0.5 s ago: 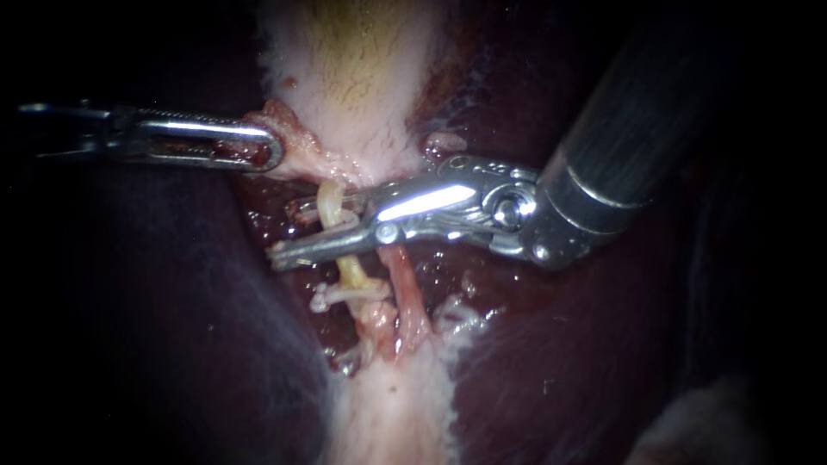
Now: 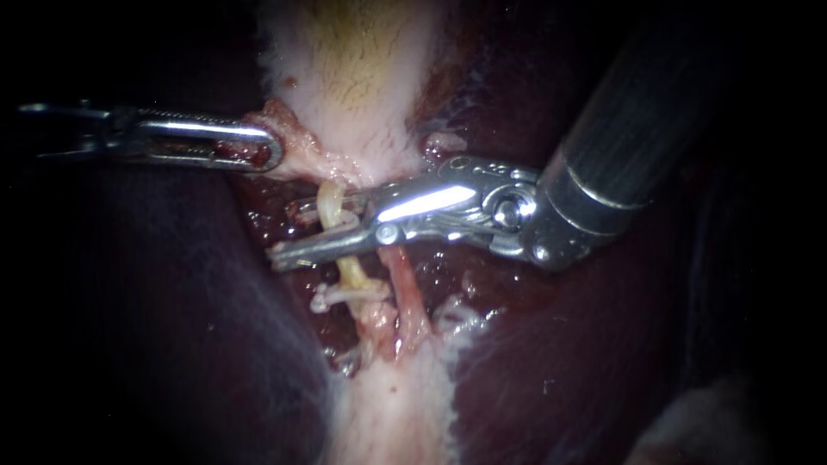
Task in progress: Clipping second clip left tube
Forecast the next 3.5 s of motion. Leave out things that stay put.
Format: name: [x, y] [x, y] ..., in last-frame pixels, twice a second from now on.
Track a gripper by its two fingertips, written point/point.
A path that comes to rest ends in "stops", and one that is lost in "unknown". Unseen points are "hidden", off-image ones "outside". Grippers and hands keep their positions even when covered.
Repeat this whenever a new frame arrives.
white surgical clip: [320, 229] [330, 258] [340, 288] [350, 318] [339, 328] [328, 339] [321, 344] [318, 341]
yellowish tube: [348, 260] [346, 264] [345, 269] [344, 274] [336, 282] [329, 290] stops
right gripper: [270, 260]/[293, 211] [281, 290]/[303, 239] [292, 321]/[312, 268] [302, 351]/[322, 297] [290, 361]/[305, 310] [278, 371]/[289, 323] [272, 372]/[279, 334] [276, 360]/[278, 342]

